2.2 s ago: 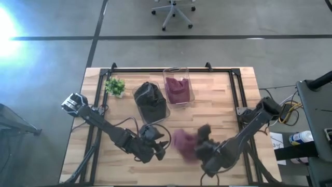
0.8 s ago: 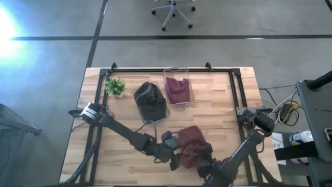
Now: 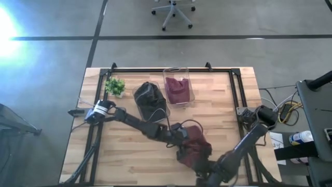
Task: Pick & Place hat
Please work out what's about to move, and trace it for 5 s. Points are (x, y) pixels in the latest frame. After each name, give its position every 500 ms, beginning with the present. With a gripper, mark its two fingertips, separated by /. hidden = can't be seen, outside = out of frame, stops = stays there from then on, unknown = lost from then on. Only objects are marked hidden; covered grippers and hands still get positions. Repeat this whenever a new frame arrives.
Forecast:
maroon baseball cap: (194, 146) (192, 144) (189, 141) (190, 140) (189, 140) (190, 140) (191, 140) (192, 138) (196, 126) (196, 110) (190, 97)
robot's left gripper: (189, 139)/(191, 146) (183, 138)/(185, 145) (179, 139)/(181, 145) (180, 138)/(182, 145) (178, 152)/(175, 159) (180, 142)/(178, 149) (183, 138)/(180, 144) (184, 139)/(184, 141) (189, 137)/(189, 137) (190, 105)/(190, 105) (184, 79)/(184, 79)
robot's right gripper: (193, 168)/(194, 162) (188, 160)/(189, 155) (199, 147)/(201, 144) (200, 147)/(202, 144) (201, 145)/(202, 141) (199, 147)/(201, 142) (198, 148)/(200, 143) (198, 148)/(200, 142) (212, 133)/(216, 129) (218, 131)/(220, 128) (214, 124)/(217, 121)

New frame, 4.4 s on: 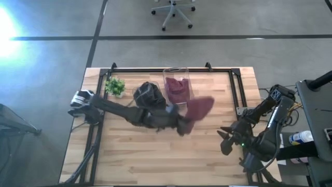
maroon baseball cap: (197, 112) (191, 100) (185, 87) (180, 80) (178, 80) (177, 80) (179, 81) stops
clear bin with black caps: (151, 103) (151, 103) (151, 103) (149, 103) (144, 105) stops
robot's left gripper: (191, 118)/(191, 118) (186, 79)/(186, 79) (180, 82)/(180, 82) (178, 87)/(179, 86) (171, 91)/(174, 90) (164, 88)/(168, 88) (163, 89)/(167, 90) (164, 88)/(168, 90) (162, 78)/(166, 81) (166, 79)/(169, 81) (168, 77)/(171, 79)
robot's right gripper: (217, 131)/(220, 128) (214, 124)/(217, 122) (214, 124)/(216, 121) (214, 123)/(217, 121) (214, 123)/(217, 121) (214, 123)/(217, 121) (211, 125)/(213, 123) (201, 115)/(204, 113) (196, 98)/(199, 96) (193, 83)/(196, 81) (194, 75)/(197, 73)

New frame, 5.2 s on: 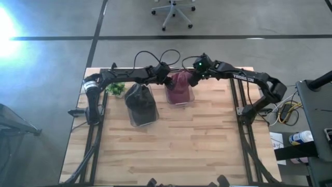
robot's left gripper: (168, 77)/(171, 80) (168, 79)/(172, 81) (170, 79)/(173, 81) (170, 73)/(174, 75) (166, 79)/(169, 81) (168, 79)/(171, 82) (166, 72)/(170, 75) (162, 63)/(166, 65) (164, 83)/(166, 86) (136, 124)/(138, 126) (125, 119)/(129, 119)
robot's right gripper: (192, 76)/(195, 74) (182, 78)/(184, 76) (182, 84)/(184, 82) (186, 81)/(187, 78) (187, 82)/(189, 79) (187, 83)/(189, 80) (188, 80)/(190, 77) (192, 77)/(194, 73) (204, 86)/(204, 82) (192, 107)/(192, 104) (187, 112)/(187, 110)

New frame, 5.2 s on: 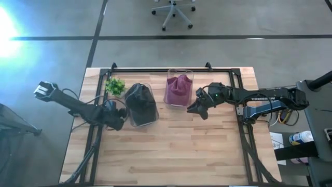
clear bin with black caps: (142, 105) (149, 102) (150, 101) (150, 100) (151, 95) (151, 89) stops
robot's left gripper: (124, 113)/(128, 112) (132, 101)/(135, 100) (143, 115)/(146, 116) (142, 129)/(146, 130) (140, 111)/(144, 111) (143, 114)/(147, 115) (153, 112)/(156, 115) (144, 104)/(145, 107) (141, 104)/(142, 108) (140, 103)/(141, 106) (140, 101)/(140, 104)
robot's right gripper: (187, 112)/(187, 109) (187, 112)/(187, 109) (187, 112)/(187, 109) (187, 112)/(187, 109) (187, 112)/(187, 109) (193, 114)/(194, 112) (194, 109)/(194, 105) (203, 111)/(202, 108) (216, 116)/(214, 113) (215, 120)/(213, 117) (217, 127)/(214, 124)

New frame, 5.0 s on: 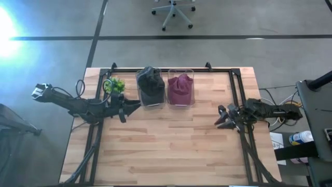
robot's left gripper: (140, 101)/(140, 104) (140, 101)/(141, 104) (135, 97)/(135, 100) (133, 98)/(134, 102) (125, 89)/(127, 93) (126, 93)/(128, 97) (128, 96)/(130, 100) stops

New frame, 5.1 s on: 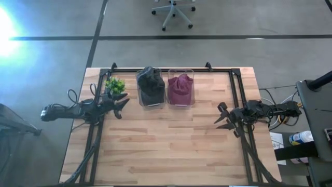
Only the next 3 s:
robot's right gripper: (217, 128)/(214, 124) (213, 122)/(212, 118) stops

